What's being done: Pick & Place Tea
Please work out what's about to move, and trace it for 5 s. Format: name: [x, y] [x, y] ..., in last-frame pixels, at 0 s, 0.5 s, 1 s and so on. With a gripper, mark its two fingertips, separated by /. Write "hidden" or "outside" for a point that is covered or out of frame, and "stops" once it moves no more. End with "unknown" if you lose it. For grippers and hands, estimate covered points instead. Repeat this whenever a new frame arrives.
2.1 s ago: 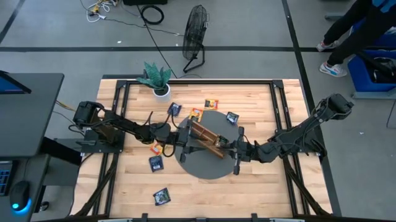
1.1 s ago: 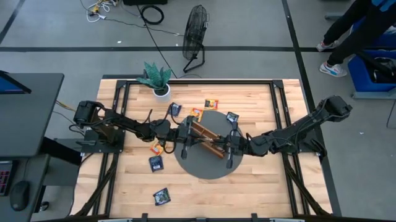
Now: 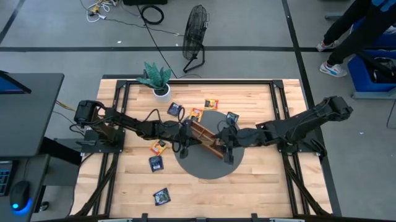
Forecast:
robot's left gripper: [202, 142]/[202, 142] [203, 142]/[203, 142] [203, 142]/[203, 142] [204, 140]/[203, 142] [200, 139]/[200, 143] [200, 135]/[201, 138] [188, 131]/[188, 134] [184, 131]/[185, 134] stops
robot's right gripper: [210, 145]/[211, 137] [208, 143]/[209, 136] [207, 141]/[208, 136] [208, 138]/[208, 137] [216, 139]/[216, 139] [220, 138]/[220, 138] [222, 138]/[222, 138] [221, 140]/[221, 140] [221, 142]/[221, 142] [220, 145]/[222, 142] [221, 140]/[223, 136]

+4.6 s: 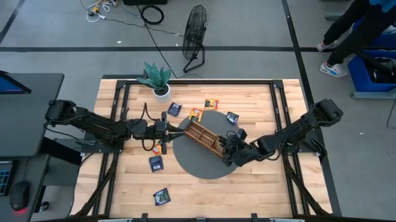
robot's left gripper: [184, 131]/[185, 134] [184, 131]/[185, 134] [183, 135]/[183, 138] [176, 140]/[176, 143] [172, 134]/[173, 137] [159, 133]/[160, 136] [150, 137]/[151, 139] [148, 140]/[152, 145] [149, 142]/[153, 147] [149, 144]/[153, 149] [154, 145]/[155, 145]
robot's right gripper: [220, 144]/[222, 141] [220, 139]/[222, 135] [219, 135]/[220, 132] [217, 131]/[219, 128] [216, 132]/[217, 129] [216, 134]/[217, 130] stops

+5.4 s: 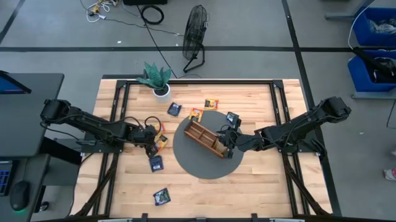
orange tea packet: [160, 142] [161, 141] [161, 141] [161, 141] [162, 141] [164, 141] [164, 139] [167, 135] [173, 130] [179, 125] [183, 122]
robot's left gripper: [155, 144]/[155, 144] [156, 145]/[157, 145] [154, 143]/[157, 148] [154, 139]/[157, 145] [154, 137]/[158, 143] [155, 140]/[158, 145] [157, 141]/[157, 141] [160, 139]/[160, 139] [170, 136]/[170, 136] [177, 128]/[177, 128] [178, 122]/[178, 122]
robot's right gripper: [215, 136]/[216, 132] [215, 136]/[216, 132] [215, 136]/[216, 132] [215, 136]/[216, 132] [215, 137]/[216, 133] [215, 137]/[216, 133] [216, 137]/[217, 133] [213, 137]/[214, 133] [207, 133]/[208, 130] [203, 127]/[205, 123] [192, 121]/[194, 114]

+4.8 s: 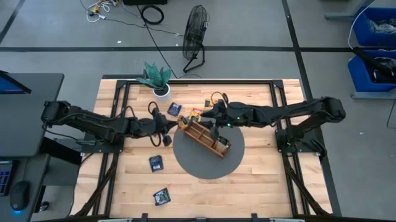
orange tea packet: [183, 122] [183, 122] [183, 121] [184, 121] [184, 120] [190, 119] [199, 122] [206, 128] [208, 131] stops
robot's right gripper: [197, 122]/[200, 115] [184, 121]/[186, 113] [184, 120]/[187, 113] [185, 118]/[187, 114] [186, 117]/[186, 117] [193, 118]/[193, 118] [204, 122]/[204, 122] [209, 129]/[209, 129] [212, 131]/[212, 131] stops

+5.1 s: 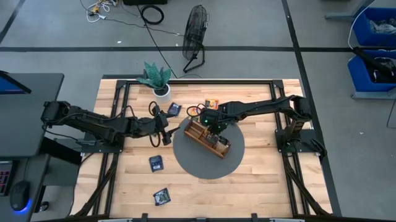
orange tea packet: hidden hidden hidden [157, 129] [157, 129] [157, 129] [157, 129] [158, 129] [158, 128] [160, 127] [164, 124]
robot's left gripper: [176, 116]/[180, 127] [175, 117]/[179, 128] [174, 119]/[178, 130] [163, 117]/[169, 126] [152, 117]/[159, 123] [149, 115]/[157, 120] [152, 118]/[158, 123] [153, 120]/[159, 125] [156, 123]/[158, 125] [161, 122]/[161, 122] [169, 118]/[169, 118]
robot's right gripper: [212, 130]/[212, 129] [208, 130]/[209, 126] [192, 143]/[193, 138] [196, 149]/[196, 143] [198, 151]/[199, 146] [198, 151]/[198, 146] [198, 151]/[198, 146] [198, 151]/[198, 146] [198, 151]/[198, 146] [198, 151]/[199, 146] [196, 148]/[197, 143]

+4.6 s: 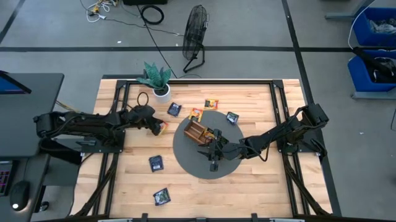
orange tea packet: [161, 127] [165, 123] [168, 119] [169, 116] [169, 115] [169, 115] [169, 115] [170, 116] [171, 117] [182, 127] [188, 133]
robot's left gripper: [162, 122]/[163, 122] [169, 117]/[170, 117] [171, 112]/[171, 112] [170, 109]/[170, 110] [169, 108]/[169, 108] [169, 108]/[169, 108] [169, 108]/[169, 108] [169, 111]/[169, 111] [169, 111]/[170, 113] [172, 120]/[173, 124] [174, 124]/[174, 133]
robot's right gripper: [198, 151]/[199, 146] [196, 146]/[197, 141] [192, 134]/[193, 129] [184, 125]/[185, 120] [175, 124]/[177, 120] [170, 123]/[172, 119] [172, 125]/[174, 121] [170, 123]/[172, 118] [171, 124]/[171, 124] [188, 131]/[188, 131] [198, 137]/[198, 137]

